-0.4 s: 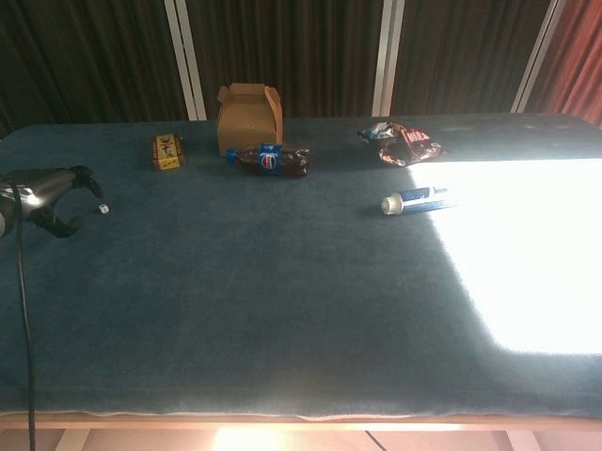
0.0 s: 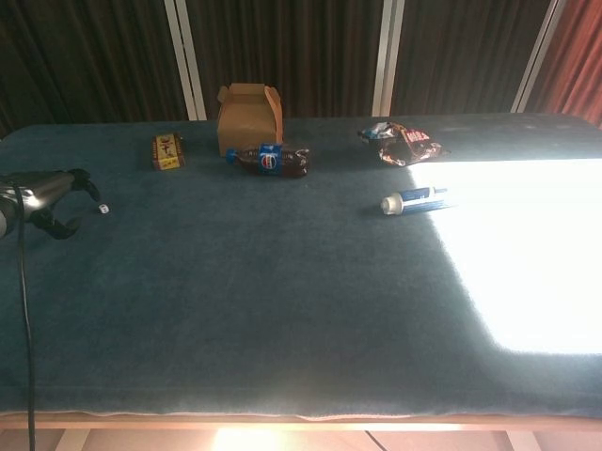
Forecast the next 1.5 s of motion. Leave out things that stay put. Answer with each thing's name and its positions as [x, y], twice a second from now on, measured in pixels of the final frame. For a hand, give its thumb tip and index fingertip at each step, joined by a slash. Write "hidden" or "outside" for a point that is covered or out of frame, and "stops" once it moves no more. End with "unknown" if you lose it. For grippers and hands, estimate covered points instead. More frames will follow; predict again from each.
robot hand: [77, 221]/[98, 199] [78, 226]/[100, 205] [83, 229]/[103, 208] [89, 224]/[111, 202]

